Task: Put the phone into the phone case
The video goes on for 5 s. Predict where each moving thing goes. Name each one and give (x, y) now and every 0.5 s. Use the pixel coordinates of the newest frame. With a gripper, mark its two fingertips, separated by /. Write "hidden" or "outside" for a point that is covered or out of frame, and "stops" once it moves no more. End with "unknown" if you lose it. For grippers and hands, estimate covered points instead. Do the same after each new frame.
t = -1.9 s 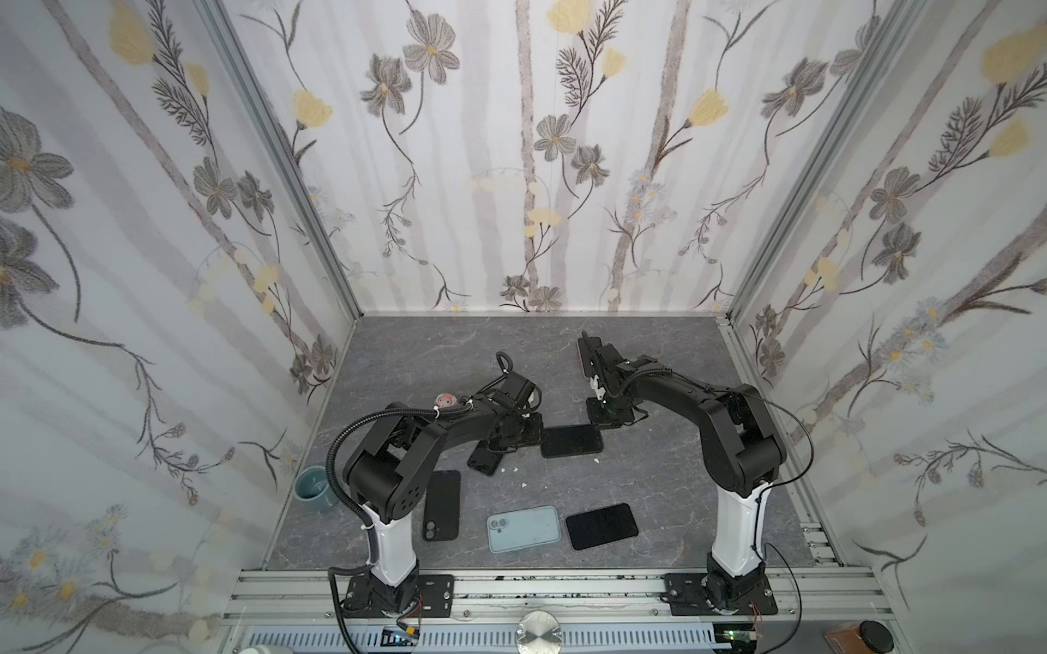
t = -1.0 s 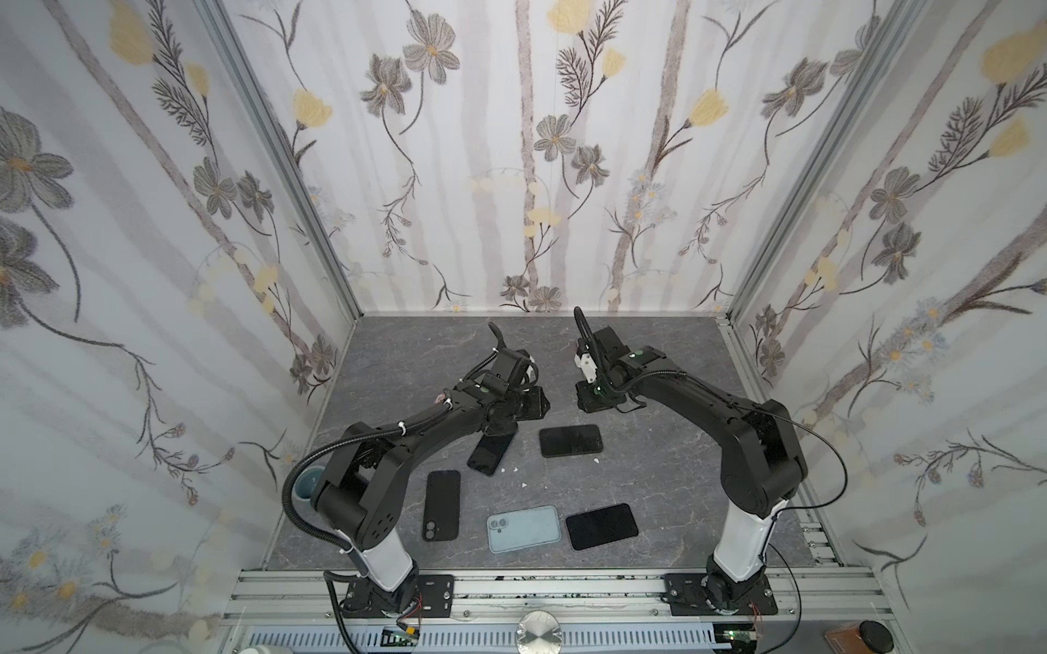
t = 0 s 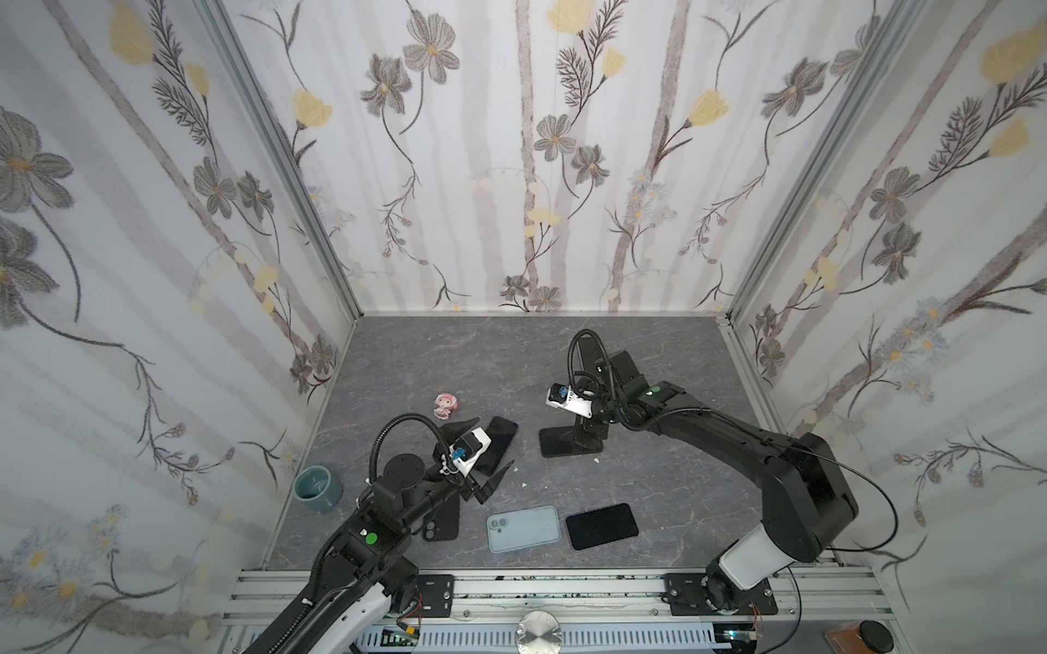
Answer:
black phone in dark case: (571, 440) (571, 440) (570, 437) (617, 429) (654, 405) (667, 380) stops
left gripper: (512, 463)/(479, 420) (510, 469)/(477, 427) (508, 468)/(474, 428) (506, 468)/(473, 427) (505, 466)/(473, 424) (505, 464)/(473, 422) (504, 461)/(471, 420) (500, 452)/(466, 417) (511, 422)/(478, 411) (503, 417)/(475, 417) (470, 428)/(447, 424)
right gripper: (584, 448)/(579, 420) (576, 456)/(572, 425) (569, 453)/(571, 423) (611, 440)/(623, 417) (645, 411)/(665, 398) (654, 382)/(680, 376) (649, 374)/(676, 369) (642, 372)/(670, 367) (618, 421)/(618, 408) (575, 483)/(557, 467) (546, 509)/(535, 497)

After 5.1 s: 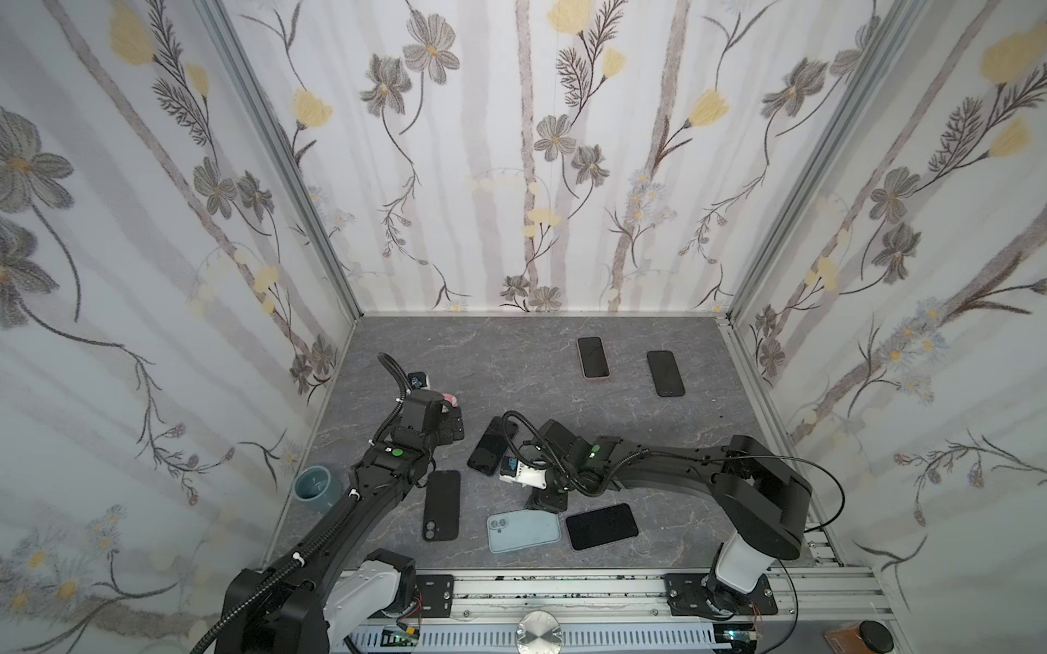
light blue phone case: (523, 528) (523, 527) (526, 515) (556, 471) (568, 448) (566, 441) (563, 433) stops
black phone: (602, 526) (602, 526) (602, 526) (602, 526) (602, 526) (602, 526) (602, 526) (602, 526) (602, 526) (602, 526) (606, 496)
left gripper: (463, 428)/(440, 425) (466, 428)/(443, 425) (465, 428)/(442, 425) (465, 428)/(442, 425) (473, 431)/(449, 425) (495, 439)/(466, 423) (517, 446)/(484, 422) (525, 457)/(493, 425) (530, 469)/(499, 430) (534, 480)/(506, 434) (547, 447)/(514, 415)
right gripper: (543, 512)/(533, 500) (539, 513)/(535, 504) (542, 502)/(539, 495) (572, 465)/(570, 458) (586, 458)/(583, 449) (596, 486)/(589, 472) (605, 514)/(594, 496) (606, 527)/(595, 502) (605, 536)/(595, 505) (604, 544)/(595, 508) (608, 517)/(603, 480)

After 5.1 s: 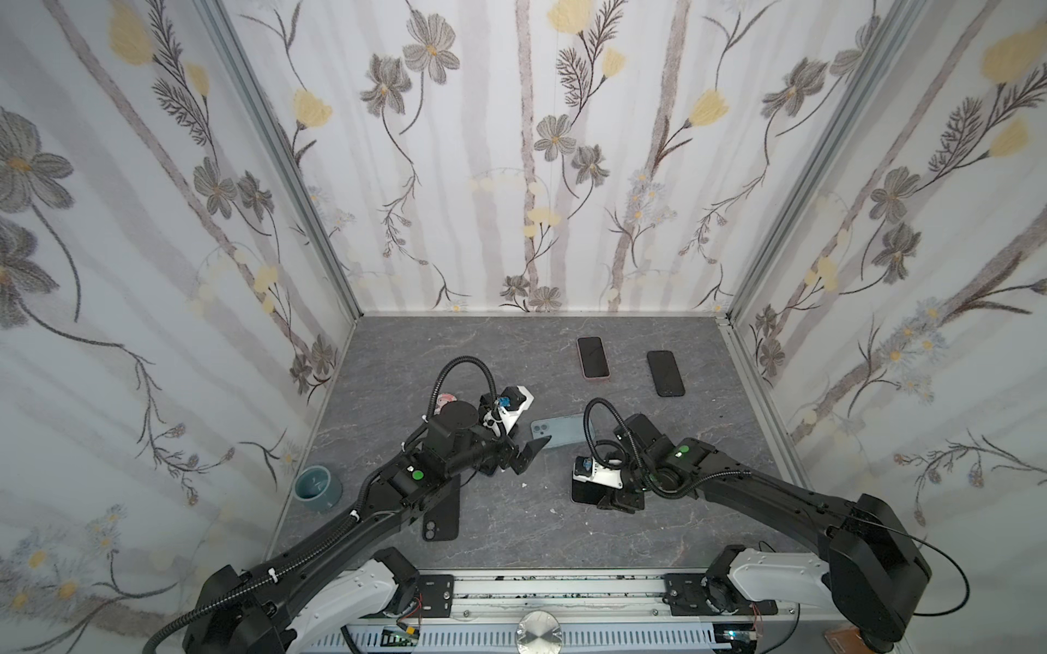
black phone: (607, 489) (599, 440) (592, 423) (584, 411) (569, 383) (553, 355) (554, 358) (558, 358) (589, 355) (595, 412) (598, 422)
left gripper: (550, 438)/(515, 410) (573, 399)/(554, 396) (577, 401)/(567, 395) (564, 399)/(559, 393) (545, 378)/(540, 373) (527, 356)/(522, 353) (527, 361)/(522, 356) (523, 361)/(520, 355) (510, 378)/(507, 371) (537, 425)/(533, 417) (549, 439)/(546, 432)
right gripper: (609, 510)/(605, 473) (597, 458)/(610, 427) (590, 441)/(606, 411) (593, 423)/(606, 398) (604, 382)/(609, 366) (615, 340)/(612, 334) (599, 352)/(599, 346) (589, 358)/(592, 353) (612, 358)/(613, 352) (612, 405)/(610, 399) (619, 415)/(617, 408)

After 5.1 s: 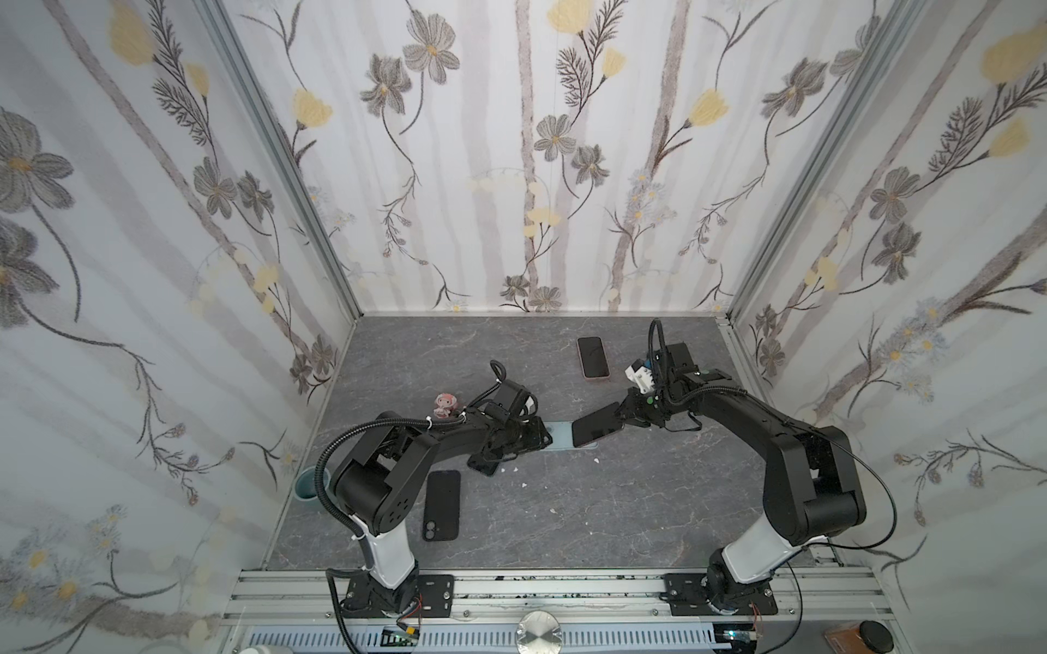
light blue phone case: (569, 435) (571, 437) (573, 439) (575, 439) (577, 436) (581, 441) (581, 447) (581, 448) (582, 447) stops
black phone: (599, 423) (596, 425) (594, 427) (590, 429) (584, 431) (584, 438) (582, 442) (581, 443) (582, 444) stops
right gripper: (620, 417)/(618, 410) (617, 419)/(616, 412) (615, 421)/(613, 414) (612, 423)/(610, 417) (608, 426)/(606, 420) (608, 432)/(607, 425) (606, 436)/(604, 430) (601, 440)/(599, 435) (604, 440)/(602, 434) (612, 434)/(610, 428) (615, 427)/(613, 422)

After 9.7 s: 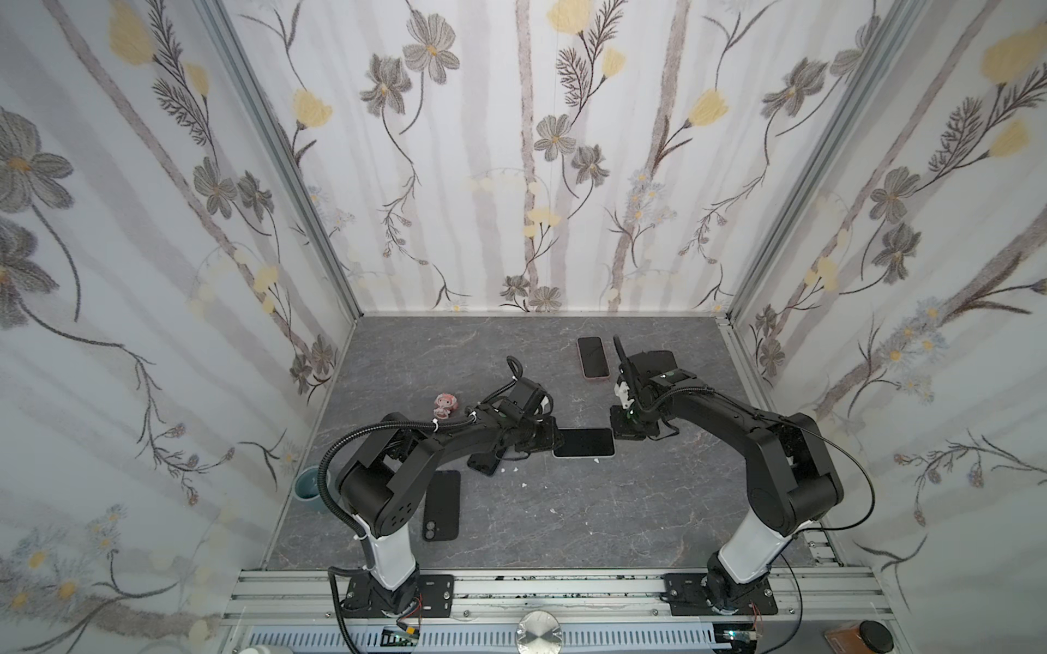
left gripper: (561, 445)/(560, 438) (557, 435)/(555, 428) (554, 428)/(552, 422) (556, 435)/(555, 430) (556, 436)/(555, 431) (556, 437)/(555, 432) (556, 437)/(555, 432) (556, 422)/(554, 417) (548, 413)/(536, 403) (531, 444)/(503, 421) (527, 466)/(496, 427)
right gripper: (612, 435)/(612, 428) (608, 420)/(608, 414) (606, 413)/(606, 407) (612, 431)/(612, 424) (611, 434)/(611, 427) (609, 435)/(609, 428) (606, 435)/(606, 428) (603, 419)/(598, 409) (600, 415)/(590, 398) (594, 453)/(587, 428) (591, 463)/(589, 428)

